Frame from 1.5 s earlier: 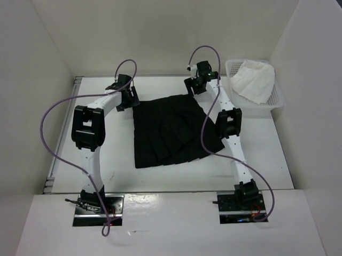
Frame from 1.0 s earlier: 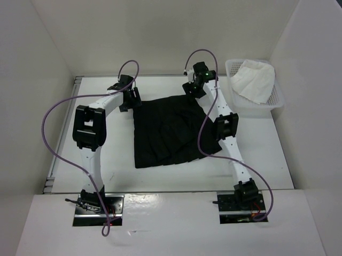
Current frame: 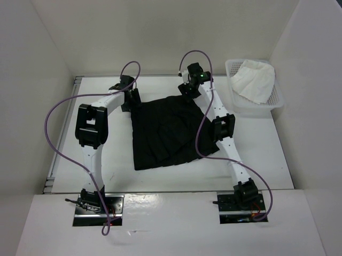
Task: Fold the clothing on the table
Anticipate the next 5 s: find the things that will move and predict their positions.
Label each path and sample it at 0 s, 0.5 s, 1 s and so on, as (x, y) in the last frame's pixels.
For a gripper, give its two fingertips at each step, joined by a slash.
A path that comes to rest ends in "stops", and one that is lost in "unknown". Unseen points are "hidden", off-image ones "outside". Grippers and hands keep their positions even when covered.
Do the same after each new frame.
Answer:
black pleated skirt: (170, 133) (171, 133) (171, 133) (171, 132) (171, 132) (171, 132) (171, 132) (171, 133) (173, 141) (172, 149) (171, 152)
robot's left gripper: (130, 111)/(140, 108) (130, 110)/(140, 108) (129, 110)/(139, 108) (128, 109)/(138, 107) (129, 110)/(139, 107) (152, 118)/(162, 117) (178, 106)/(188, 107) (173, 116)/(183, 115) (176, 132)/(186, 132) (174, 139)/(185, 140) (134, 121)/(145, 117)
robot's right gripper: (186, 103)/(194, 98) (185, 102)/(193, 97) (183, 101)/(192, 96) (196, 64)/(210, 57) (201, 90)/(218, 83) (194, 97)/(210, 90) (197, 97)/(213, 91) (204, 99)/(221, 93) (211, 93)/(229, 88) (209, 95)/(227, 90) (198, 109)/(214, 105)

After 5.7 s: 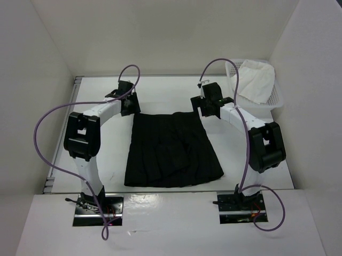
black pleated skirt: (171, 152) (171, 152) (171, 152) (171, 152) (171, 152) (171, 152) (171, 152) (171, 152) (171, 152) (169, 141) (173, 126)
robot's left gripper: (130, 114)/(139, 112) (130, 119)/(138, 117) (131, 118)/(138, 117) (132, 119)/(138, 118) (132, 119)/(138, 118) (133, 119)/(138, 119) (133, 119)/(137, 119) (134, 119)/(137, 119) (136, 118)/(136, 118) (138, 96)/(138, 96) (128, 88)/(128, 88)
robot's right gripper: (197, 115)/(212, 110) (196, 115)/(212, 111) (194, 119)/(208, 115) (190, 121)/(202, 117) (191, 116)/(202, 112) (192, 114)/(203, 111) (193, 114)/(200, 112) (193, 114)/(197, 113) (194, 114)/(194, 114) (195, 97)/(195, 97) (206, 77)/(206, 77)

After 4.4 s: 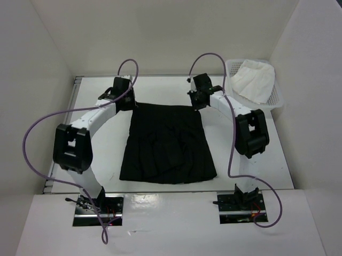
black pleated skirt: (167, 146) (172, 131) (177, 116) (176, 112) (172, 124) (173, 131) (166, 128) (166, 126) (167, 127) (165, 125) (161, 94)
robot's left gripper: (135, 107)/(135, 107) (131, 88)/(131, 88) (138, 94)/(138, 94) (137, 92)/(137, 92) (123, 108)/(123, 108) (131, 106)/(131, 106) (122, 93)/(122, 93) (119, 103)/(119, 103) (125, 101)/(125, 101) (130, 91)/(130, 91) (129, 67)/(129, 67)
robot's right gripper: (195, 108)/(195, 108) (201, 83)/(201, 83) (208, 77)/(208, 77) (210, 75)/(210, 75) (216, 90)/(216, 90) (204, 99)/(204, 99) (201, 85)/(201, 85) (208, 88)/(208, 88) (203, 92)/(203, 92) (201, 93)/(201, 93) (203, 69)/(203, 69)

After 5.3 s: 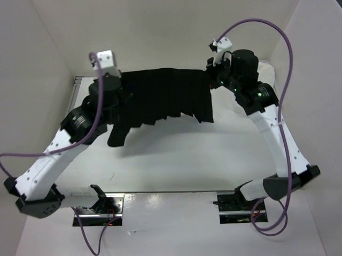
black pleated skirt: (160, 98) (159, 131) (164, 133) (164, 122) (161, 118) stops
robot's left gripper: (122, 79)/(122, 79) (113, 99)/(113, 99) (134, 95)/(134, 95) (134, 85)/(134, 85) (123, 69)/(138, 67) (130, 77)/(145, 75) (130, 79)/(145, 78) (93, 70)/(116, 66) (114, 115)/(131, 112) (121, 118)/(136, 114) (122, 121)/(137, 118)
robot's right gripper: (204, 73)/(204, 73) (203, 95)/(203, 95) (197, 98)/(197, 98) (197, 91)/(197, 91) (194, 89)/(202, 85) (195, 92)/(208, 87) (193, 97)/(207, 91) (189, 101)/(203, 94) (189, 106)/(202, 98) (188, 114)/(202, 108) (188, 115)/(201, 109)

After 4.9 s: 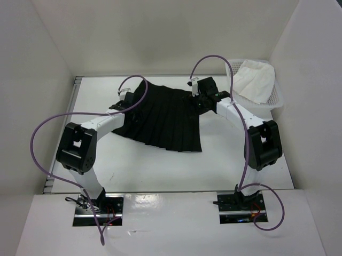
black pleated skirt: (161, 117) (161, 117) (162, 122) (162, 127) stops
robot's left gripper: (122, 121)/(137, 117) (123, 130)/(137, 126) (126, 141)/(139, 136) (134, 157)/(147, 151) (125, 129)/(139, 121) (107, 109)/(119, 103) (112, 106)/(123, 103) (114, 102)/(125, 100) (119, 106)/(130, 105) (118, 106)/(129, 105) (119, 113)/(131, 111)
robot's right gripper: (188, 115)/(201, 109) (188, 115)/(202, 109) (188, 112)/(202, 105) (189, 113)/(204, 105) (189, 109)/(203, 102) (191, 102)/(203, 97) (191, 99)/(202, 95) (185, 94)/(194, 90) (177, 100)/(185, 96) (176, 101)/(190, 93) (170, 119)/(183, 112)

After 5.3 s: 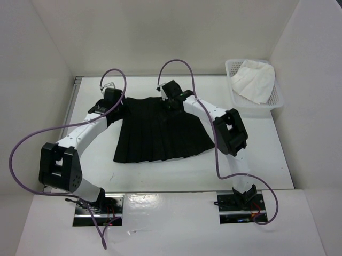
black pleated skirt: (162, 129) (162, 129) (162, 129) (162, 129) (163, 133) (163, 141) (163, 149) stops
robot's left gripper: (115, 117)/(128, 112) (108, 122)/(124, 115) (106, 126)/(122, 117) (107, 127)/(123, 119) (109, 128)/(125, 119) (112, 130)/(128, 121) (112, 130)/(128, 121) (117, 121)/(134, 115) (111, 115)/(123, 111) (120, 117)/(130, 115) (121, 121)/(130, 119)
robot's right gripper: (163, 119)/(176, 112) (154, 105)/(169, 99) (155, 113)/(169, 108) (157, 117)/(171, 112) (161, 122)/(176, 117) (162, 131)/(176, 125) (159, 136)/(173, 129) (176, 119)/(190, 113) (185, 116)/(196, 111) (184, 119)/(195, 114) (184, 119)/(195, 114)

